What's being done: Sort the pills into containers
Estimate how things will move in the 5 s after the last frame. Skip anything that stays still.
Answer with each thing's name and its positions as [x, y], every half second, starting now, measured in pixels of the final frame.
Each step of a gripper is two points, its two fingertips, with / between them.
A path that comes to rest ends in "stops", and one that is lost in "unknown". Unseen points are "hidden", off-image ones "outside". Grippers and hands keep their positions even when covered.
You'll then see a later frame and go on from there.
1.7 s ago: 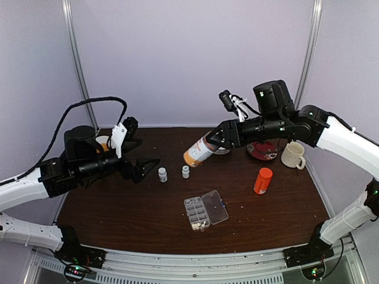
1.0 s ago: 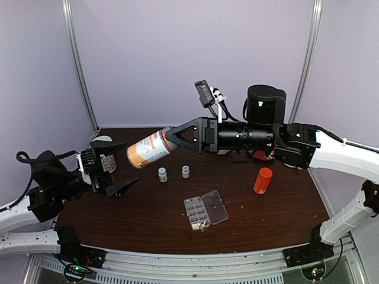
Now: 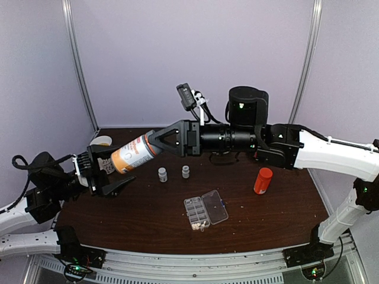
orange and white pill bottle: [135, 153] [136, 154] [139, 157] [141, 159] [143, 160] [154, 155] [166, 153] [168, 159] [171, 166] [172, 170] [172, 173]
grey bottle cap: [154, 143] [155, 145] [157, 148] [160, 152] [163, 153] [175, 148] [188, 146] [191, 155] [194, 164] [196, 168] [196, 172]
robot's left gripper: [126, 147]/[135, 176] [128, 149]/[136, 174] [131, 153]/[136, 173] [133, 154]/[136, 175] [135, 156]/[138, 177] [150, 154]/[151, 171] [160, 161]/[155, 173] [161, 168]/[157, 178] [163, 166]/[159, 177] [165, 171]/[161, 182] [164, 172]/[160, 184]
robot's right gripper: [149, 140]/[157, 139] [150, 143]/[158, 143] [151, 145]/[162, 142] [158, 158]/[168, 150] [160, 158]/[165, 153] [172, 153]/[178, 145] [189, 167]/[190, 147] [193, 177]/[193, 153] [196, 173]/[195, 151] [197, 175]/[196, 160] [198, 176]/[197, 162]

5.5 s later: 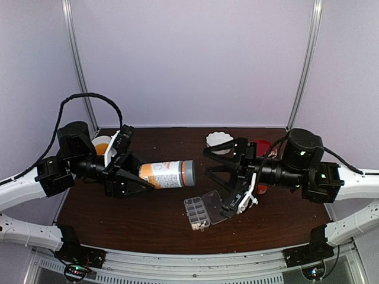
orange and white pill bottle: [166, 175] [161, 172] [163, 163] [164, 154] [163, 154] [162, 155] [164, 154] [167, 158] [175, 163] [180, 166] [184, 168]
grey bottle cap: [189, 173] [184, 169] [184, 159] [184, 148] [184, 149] [183, 151] [185, 150] [185, 152] [195, 157] [202, 162] [207, 167]
robot's left gripper: [160, 174]/[154, 187] [156, 170]/[149, 186] [152, 154]/[153, 170] [155, 151]/[157, 170] [155, 153]/[156, 172] [154, 152]/[155, 172] [156, 151]/[158, 169] [159, 156]/[161, 173] [168, 165]/[167, 182] [173, 168]/[168, 184] [176, 165]/[171, 183]
robot's right gripper: [204, 172]/[204, 152] [212, 178]/[217, 132] [200, 167]/[210, 136] [191, 144]/[200, 140] [180, 152]/[187, 152] [180, 151]/[185, 151] [181, 152]/[187, 152] [181, 156]/[189, 154] [192, 166]/[195, 155] [204, 176]/[202, 152] [209, 178]/[209, 152]

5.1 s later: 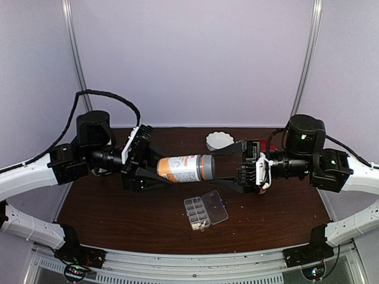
orange and white pill bottle: [184, 169] [180, 173] [175, 177] [171, 181] [170, 179] [168, 176] [175, 186] [176, 192] [177, 198] [181, 212] [184, 213]
grey bottle cap: [208, 167] [218, 168] [228, 170] [237, 175] [236, 199] stops
robot's left gripper: [176, 165]/[171, 183] [169, 178]/[160, 195] [163, 175]/[160, 192] [163, 178]/[164, 193] [161, 179]/[164, 194] [159, 175]/[162, 190] [166, 184]/[169, 199] [168, 195]/[171, 209] [168, 199]/[173, 211] [172, 211]/[176, 223] [173, 213]/[178, 225]
robot's right gripper: [209, 177]/[209, 152] [225, 159]/[227, 132] [230, 171]/[234, 151] [235, 179]/[246, 173] [233, 204]/[244, 199] [226, 190]/[241, 183] [218, 171]/[239, 163] [213, 165]/[232, 156] [216, 178]/[233, 170] [216, 175]/[234, 167] [218, 171]/[236, 163]

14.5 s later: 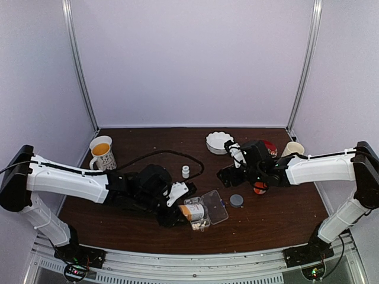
orange and white pill bottle: [193, 212] [192, 213] [191, 215] [190, 215] [191, 215] [184, 216] stops
robot's left gripper: [180, 212]/[187, 222] [180, 213]/[186, 223] [179, 214]/[185, 224] [178, 214]/[184, 224] [179, 214]/[185, 224] [172, 215]/[178, 225] stops

